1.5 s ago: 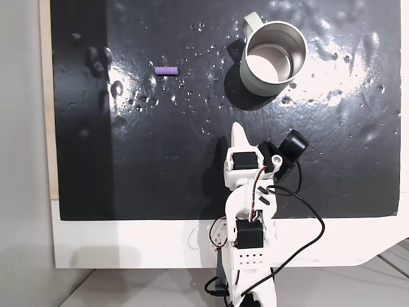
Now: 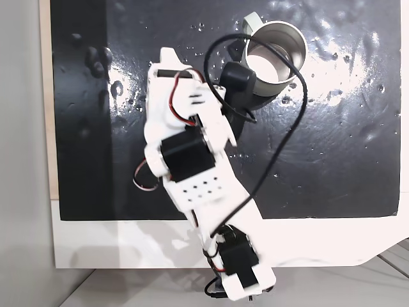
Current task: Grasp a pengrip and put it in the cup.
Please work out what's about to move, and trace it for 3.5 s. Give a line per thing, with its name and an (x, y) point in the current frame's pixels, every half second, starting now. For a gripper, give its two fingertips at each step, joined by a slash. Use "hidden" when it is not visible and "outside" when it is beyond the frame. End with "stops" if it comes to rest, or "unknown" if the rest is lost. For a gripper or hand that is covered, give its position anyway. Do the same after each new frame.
white robot gripper: (166, 49)/(173, 75) (165, 57)/(171, 79) (164, 66)/(169, 83) (165, 63)/(169, 76) (166, 59)/(169, 69) (191, 57)/(192, 65) (231, 55)/(229, 63) (270, 53)/(266, 62)

